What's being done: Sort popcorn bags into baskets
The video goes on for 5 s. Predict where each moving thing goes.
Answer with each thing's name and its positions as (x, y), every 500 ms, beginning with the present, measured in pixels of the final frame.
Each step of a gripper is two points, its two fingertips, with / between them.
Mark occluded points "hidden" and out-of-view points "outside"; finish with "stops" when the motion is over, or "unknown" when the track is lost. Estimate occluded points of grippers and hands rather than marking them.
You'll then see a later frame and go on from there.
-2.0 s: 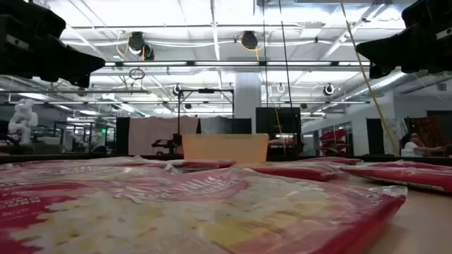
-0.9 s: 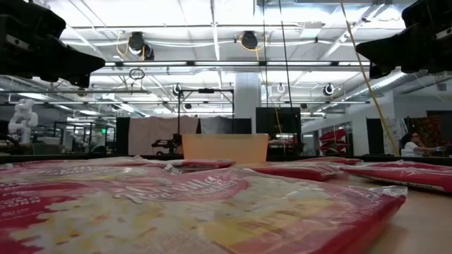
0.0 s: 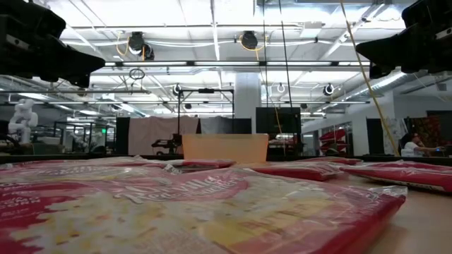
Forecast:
red popcorn bag: (51, 167) (51, 167) (51, 167) (51, 167) (51, 167) (51, 167) (51, 167) (51, 167) (51, 167) (67, 154) (107, 123)
robot's left gripper: (104, 64)/(102, 64) (104, 64)/(102, 64) (104, 64)/(102, 64) (104, 64)/(102, 64) (110, 43)/(110, 42) outside (131, 6)/(131, 5) (101, 95)/(96, 93) (51, 144)/(45, 141) (40, 171)/(33, 171) (56, 167)/(55, 167)
robot's right gripper: (358, 50)/(358, 50) (358, 50)/(358, 50) (358, 50)/(358, 50) (358, 50)/(358, 50) (356, 49)/(356, 49) (356, 49)/(356, 49) (356, 50)/(356, 50) (356, 51)/(356, 51) (356, 57)/(356, 57) (353, 67)/(353, 67) (344, 58)/(344, 58)

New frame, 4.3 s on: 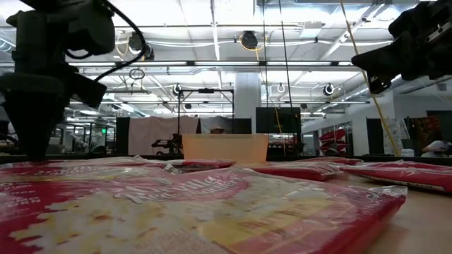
red popcorn bag: (51, 167) (91, 135) (130, 104) (170, 73) (191, 54) (201, 73) (205, 73) (210, 74) (214, 74) (228, 88) (227, 107)
robot's left gripper: (38, 159)/(33, 160) (42, 173)/(38, 173) (92, 134)/(92, 134) (145, 82)/(145, 82) (167, 65)/(167, 66) (177, 78)/(177, 78) (186, 82)/(186, 83) (190, 81)/(190, 82) (193, 77)/(193, 78) (181, 75)/(188, 80) (180, 84)/(190, 87)
robot's right gripper: (354, 63)/(354, 63) (351, 63)/(351, 63) (329, 68)/(328, 68) (276, 67)/(278, 74) (249, 63)/(254, 70) (244, 40)/(251, 45) (235, 58)/(243, 64) (227, 69)/(235, 73) (227, 69)/(229, 71) (240, 82)/(240, 82) (243, 100)/(244, 100)

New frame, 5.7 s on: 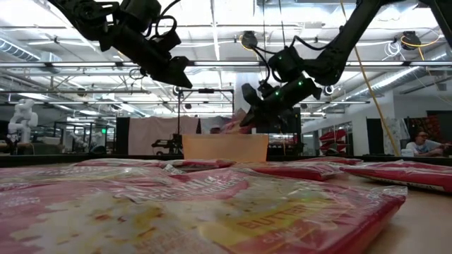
robot's left gripper: (184, 85)/(191, 86) (183, 86)/(190, 88) (180, 92)/(187, 94) (182, 92)/(189, 93) (180, 96)/(187, 96) (180, 96)/(187, 96) (181, 95)/(188, 95) (183, 92)/(191, 92) (183, 92)/(191, 92) (183, 93)/(190, 92) (179, 98)/(187, 98)
robot's right gripper: (241, 126)/(243, 128) (244, 127)/(252, 131) (242, 109)/(252, 112) (228, 107)/(231, 109) (230, 151)/(230, 151) (236, 156)/(237, 156) (245, 140)/(245, 140) (250, 155)/(250, 155) (246, 159)/(246, 159) (238, 138)/(238, 138) (240, 150)/(240, 150)

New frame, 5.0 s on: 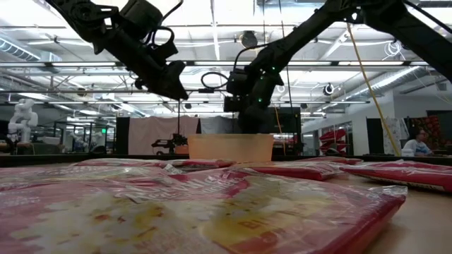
red popcorn bag: (120, 164) (120, 164) (120, 164) (120, 164) (120, 164) (120, 164) (120, 164) (126, 162) (134, 151) (136, 142) (126, 157)
robot's left gripper: (179, 98)/(187, 98) (183, 92)/(191, 92) (183, 92)/(191, 92) (167, 114)/(174, 115) (102, 140)/(114, 144) (66, 161)/(71, 170) (80, 148)/(82, 156) (85, 166)/(85, 169) (108, 138)/(108, 138) (119, 96)/(119, 96) (97, 126)/(99, 125)
robot's right gripper: (240, 150)/(240, 150) (240, 165)/(240, 164) (242, 149)/(242, 149) (250, 106)/(250, 106) (261, 90)/(261, 90) (274, 98)/(274, 98) (267, 85)/(267, 85) (267, 85)/(267, 85) (249, 113)/(249, 112) (189, 109)/(191, 103) (162, 116)/(169, 109)

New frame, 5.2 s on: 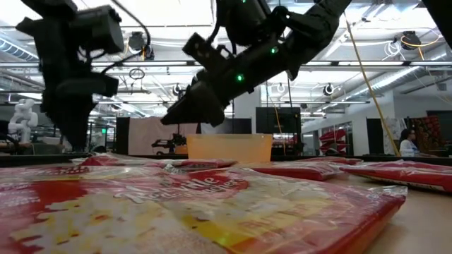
red popcorn bag: (123, 162) (130, 161) (150, 151) (161, 134) (169, 110) (192, 81) (229, 79) (232, 85) (227, 83) (222, 80) (226, 84)
robot's left gripper: (75, 147)/(81, 147) (89, 164)/(94, 164) (107, 152)/(107, 152) (143, 101)/(143, 101) (150, 74)/(150, 71) (160, 31)/(160, 20) (195, 46)/(202, 40) (221, 65)/(224, 63) (207, 72)/(207, 71) (205, 61)/(205, 60) (215, 62)/(215, 61)
robot's right gripper: (165, 119)/(171, 112) (163, 119)/(169, 112) (170, 130)/(173, 120) (167, 136)/(174, 120) (172, 118)/(173, 117) (205, 73)/(205, 73) (236, 78)/(236, 78) (237, 84)/(237, 84) (248, 88)/(247, 87) (281, 124)/(282, 123) (277, 132)/(277, 132)

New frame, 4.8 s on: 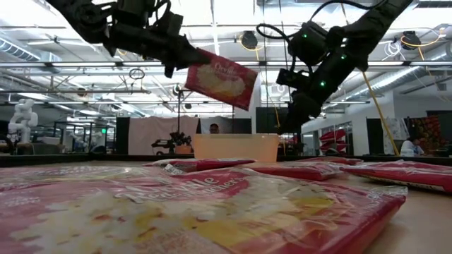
red popcorn bag: (221, 79) (234, 94) (232, 116) (225, 128) (225, 135) hidden hidden hidden hidden hidden hidden
robot's left gripper: (209, 61)/(209, 60) (221, 76)/(221, 75) (221, 98)/(221, 97) (214, 109)/(215, 108) (209, 115)/(215, 108) (206, 109)/(215, 101) (212, 111)/(217, 107) (187, 117)/(191, 116) (171, 120)/(173, 118) (174, 115)/(175, 114) (175, 111)/(177, 110)
robot's right gripper: (278, 133)/(278, 133) (274, 136)/(274, 136) (273, 140)/(273, 140) (274, 138)/(274, 138) (270, 134)/(270, 134) (270, 134)/(270, 134) (268, 126)/(268, 126) (234, 93)/(234, 93) (237, 145)/(237, 145) (238, 157)/(238, 157) (235, 152)/(235, 152)

